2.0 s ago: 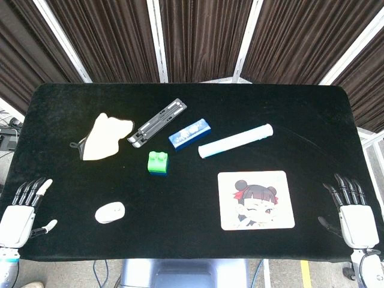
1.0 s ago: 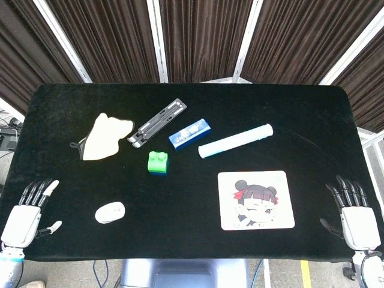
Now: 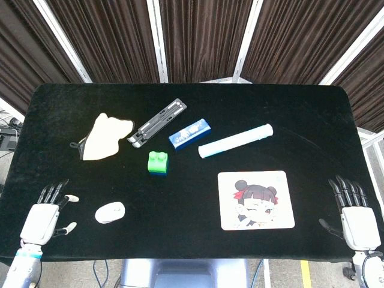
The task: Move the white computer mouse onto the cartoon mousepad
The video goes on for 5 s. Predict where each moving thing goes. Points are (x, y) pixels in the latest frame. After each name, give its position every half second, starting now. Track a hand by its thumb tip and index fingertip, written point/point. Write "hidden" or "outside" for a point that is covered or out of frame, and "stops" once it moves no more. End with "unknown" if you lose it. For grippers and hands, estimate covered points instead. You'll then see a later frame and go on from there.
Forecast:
white computer mouse: (110, 212) (110, 212) (110, 212) (111, 213) (115, 211) (130, 200) (159, 193) (187, 188) (207, 189) (214, 190) (214, 190)
left robot hand: (76, 224)/(78, 200) (90, 224)/(94, 194) (103, 225)/(106, 196) (108, 225)/(111, 202) (112, 221)/(116, 201) (125, 209)/(132, 189) (151, 200)/(163, 182) (179, 196)/(190, 178) (199, 197)/(212, 178) (196, 195)/(209, 171) (171, 188)/(185, 154)
right robot hand: (320, 220)/(329, 180) (319, 221)/(328, 181) (317, 221)/(325, 182) (318, 222)/(326, 182) (318, 222)/(327, 182) (319, 220)/(329, 181) (322, 218)/(335, 178) (327, 215)/(342, 176) (331, 214)/(348, 175) (332, 214)/(350, 175) (329, 216)/(346, 176)

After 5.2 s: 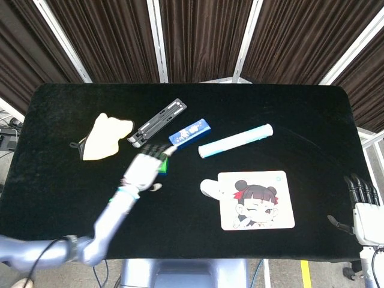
white computer mouse: (214, 190) (214, 190) (214, 190) (214, 190) (214, 190) (214, 190) (214, 189) (215, 188) (215, 186) (222, 184) (238, 186)
left robot hand: (161, 185)/(176, 148) (109, 204)/(118, 162) (62, 226)/(65, 182) (61, 224)/(62, 180) stops
right robot hand: (328, 217)/(345, 177) (319, 217)/(334, 177) (308, 217)/(321, 177) (251, 210)/(257, 169) (214, 202)/(216, 164) (208, 198)/(212, 168) (207, 199)/(211, 172) (212, 197)/(217, 172) (214, 196)/(217, 176) (222, 194)/(224, 173) (239, 196)/(239, 174)

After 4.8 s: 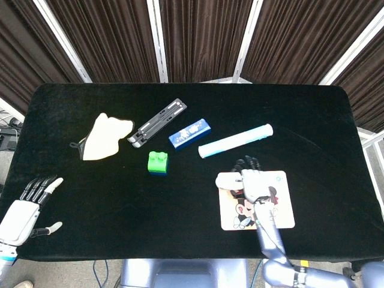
white computer mouse: (231, 181) (249, 193) (248, 197) (253, 196) (255, 196) (254, 196) (254, 196) (252, 195) (248, 192) (246, 191) (242, 190)
right robot hand: (231, 191)/(232, 170) (250, 203)/(249, 179) (248, 208)/(248, 178) (254, 206)/(255, 177) (259, 207)/(257, 178) (263, 205)/(261, 176) (267, 201)/(266, 172) (264, 199)/(263, 170) (258, 197)/(260, 166) (254, 196)/(256, 163) (249, 196)/(250, 162)

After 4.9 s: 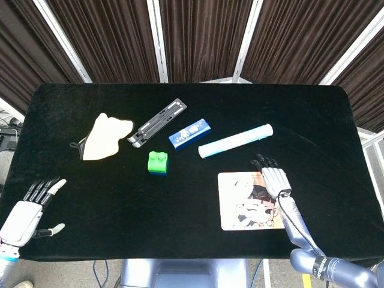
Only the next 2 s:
right robot hand: (250, 196)/(251, 162) (246, 196)/(247, 162) (245, 196)/(245, 160) (268, 185)/(269, 153) (301, 207)/(307, 172)

